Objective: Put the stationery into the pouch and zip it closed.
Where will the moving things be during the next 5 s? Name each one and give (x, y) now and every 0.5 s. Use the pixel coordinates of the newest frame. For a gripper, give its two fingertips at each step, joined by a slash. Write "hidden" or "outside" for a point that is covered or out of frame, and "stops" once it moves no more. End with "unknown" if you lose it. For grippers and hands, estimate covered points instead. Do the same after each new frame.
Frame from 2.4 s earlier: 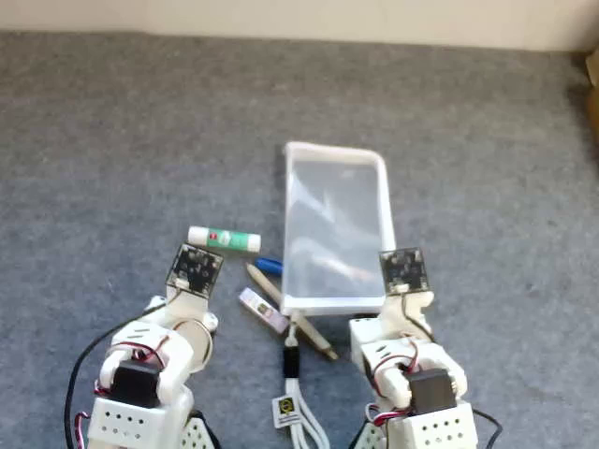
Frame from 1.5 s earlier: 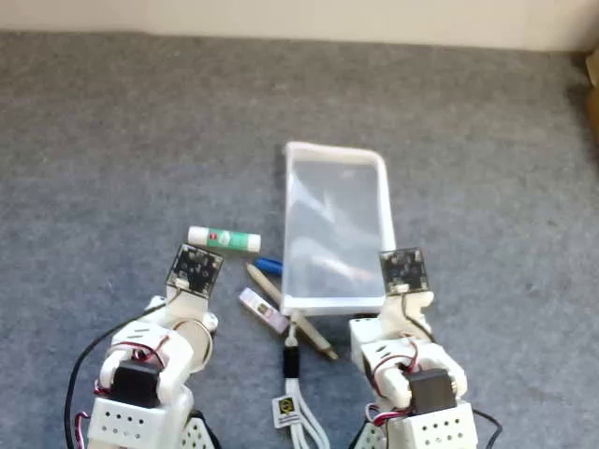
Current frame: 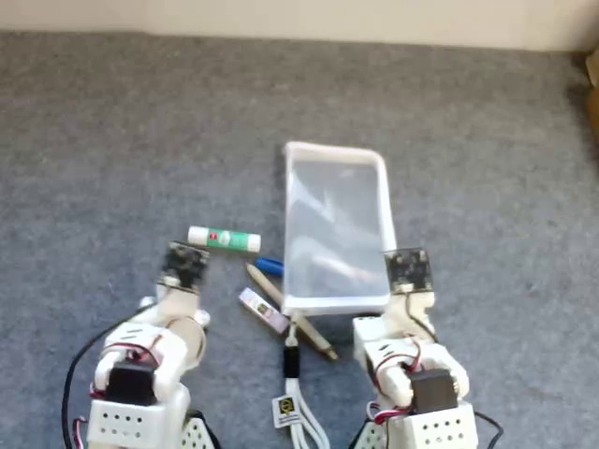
translucent white zipper pouch: (337, 229) (327, 216) (319, 206) (323, 210) (326, 214) (329, 217) stops
left gripper: (186, 282)/(196, 283) (169, 281)/(179, 282) (154, 280)/(164, 280) (147, 280)/(157, 280) (140, 280)/(150, 279) (134, 280)/(144, 279) (134, 280)/(144, 279) (134, 280)/(144, 279) (134, 280)/(144, 279) (141, 266)/(187, 273) (168, 264)/(242, 284)
right gripper: (373, 311)/(385, 310) (364, 288)/(375, 286) (351, 273)/(364, 270) (326, 292)/(347, 281) (302, 311)/(330, 292) (283, 327)/(315, 303) (286, 334)/(310, 317) (290, 342)/(304, 331) (293, 327)/(304, 319) (289, 307)/(300, 300) (286, 304)/(296, 297)

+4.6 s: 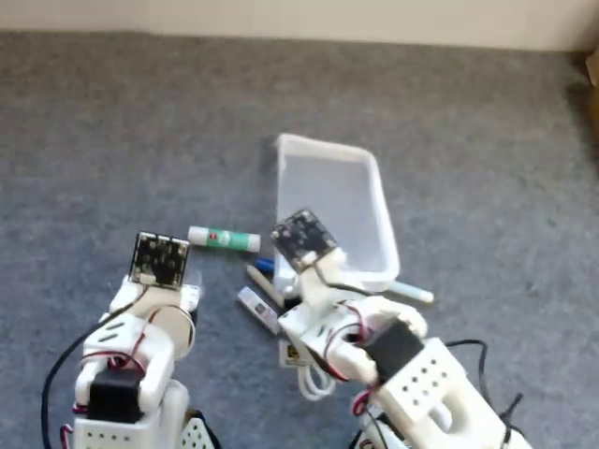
translucent white zipper pouch: (334, 216) (333, 216) (333, 216) (331, 216) (321, 213) (311, 210) (303, 207) (299, 205) (295, 202) (291, 205) (289, 219)
left gripper: (143, 263)/(197, 272) (174, 264)/(253, 287) (187, 264)/(269, 290) (201, 260)/(270, 285) (211, 258)/(258, 274) (221, 255)/(247, 264) (225, 253)/(238, 257) (223, 252)/(236, 255) (220, 251)/(233, 253) (217, 251)/(229, 254) (214, 254)/(225, 257)
right gripper: (288, 303)/(299, 297) (285, 304)/(295, 297) (285, 306)/(294, 299) (287, 305)/(296, 298) (297, 298)/(306, 292) (307, 291)/(316, 285) (316, 285)/(325, 279) (325, 279)/(334, 274) (334, 274)/(343, 268) (338, 274)/(348, 268) (336, 283)/(347, 278)

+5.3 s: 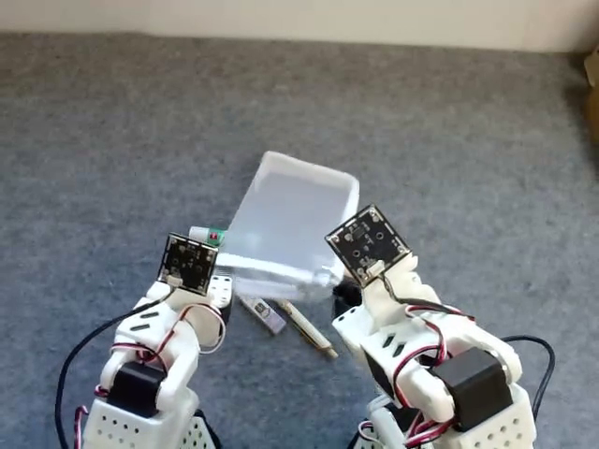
translucent white zipper pouch: (288, 226) (257, 231) (228, 214) (221, 207) (207, 210) (190, 213) (180, 215) stops
left gripper: (212, 256)/(223, 259) (180, 256)/(193, 259) (152, 230)/(163, 237) (141, 207)/(151, 211) (131, 206)/(141, 207) (120, 209)/(130, 209) (114, 211)/(124, 210) stops
right gripper: (335, 289)/(346, 283) (338, 302)/(364, 287) (348, 283)/(372, 273) (355, 278)/(376, 271) (350, 275)/(373, 267) (342, 272)/(367, 262) (336, 270)/(361, 259) (334, 270)/(355, 260) (332, 271)/(350, 261) (338, 268)/(352, 260) (358, 251)/(369, 246)

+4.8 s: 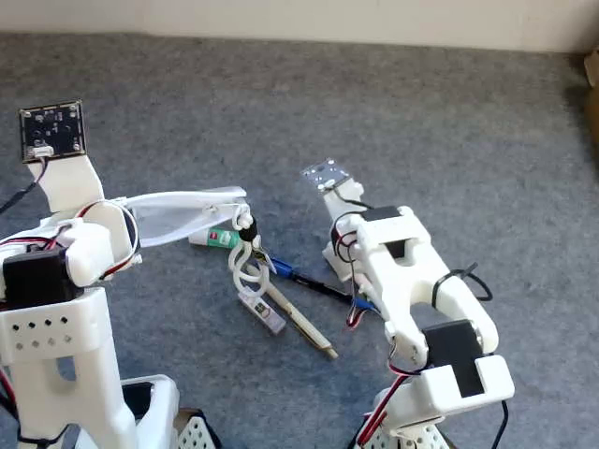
pastel pink and blue pen: hidden (384, 268) (370, 233) (349, 231) (311, 238) (280, 229) (279, 214) (237, 171) (210, 152) (195, 159) (188, 193)
right gripper: (350, 263)/(361, 256) (369, 234)/(382, 231) (364, 185)/(383, 188) (347, 187)/(366, 189) (305, 202)/(329, 201) (277, 198)/(304, 193) (282, 195)/(299, 181) (234, 146)/(267, 139) (203, 125)/(229, 120) (185, 129)/(211, 124) (168, 183)/(186, 173)

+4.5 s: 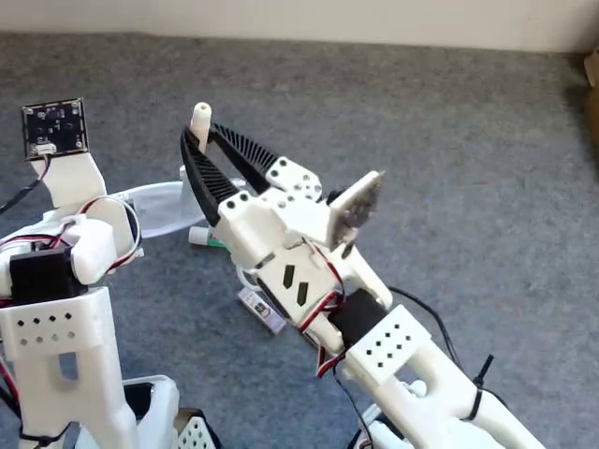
translucent white zipper pouch: (179, 208) (180, 209) (182, 209) (183, 208) (183, 208) (183, 208) (178, 206) (168, 203) (158, 200) stops
pastel pink and blue pen: (195, 159) (188, 193) (183, 220) hidden hidden hidden hidden hidden hidden hidden hidden
left gripper: (115, 207)/(124, 206) (115, 207)/(124, 206) (115, 207)/(125, 206) (116, 207)/(125, 206) (116, 207)/(125, 206) (116, 207)/(125, 206) (111, 207)/(120, 206) (98, 208)/(107, 206) (85, 209)/(95, 206) stops
right gripper: (185, 129)/(211, 124) (168, 183)/(186, 173) (154, 227)/(169, 210) (157, 233)/(183, 196) (174, 242)/(200, 204) (210, 268)/(232, 230) (244, 286)/(263, 250) (261, 289)/(284, 256) (277, 292)/(305, 263) (270, 286)/(296, 261) (277, 282)/(294, 265)

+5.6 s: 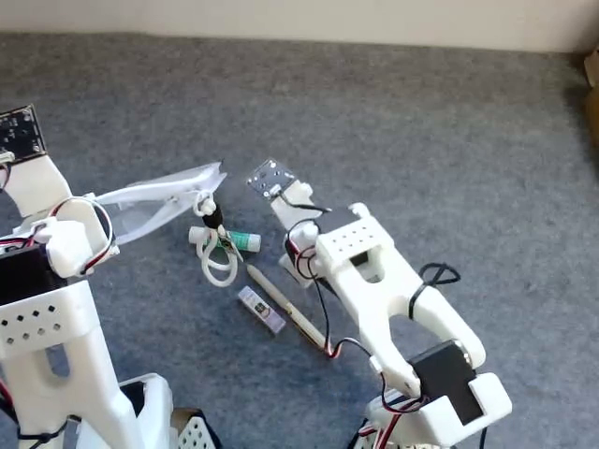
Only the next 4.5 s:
black pen with blue cap: hidden (335, 299) (335, 299) (335, 299) hidden (290, 292) (269, 290) (247, 289) (230, 284) (222, 269)
right gripper: (309, 278)/(320, 269) (313, 282)/(324, 273) (314, 283)/(326, 274) (313, 279)/(325, 271) (298, 267)/(309, 258) (267, 276)/(277, 265) (244, 279)/(256, 266) (221, 282)/(235, 266) (203, 279)/(217, 260) (194, 260)/(211, 238)

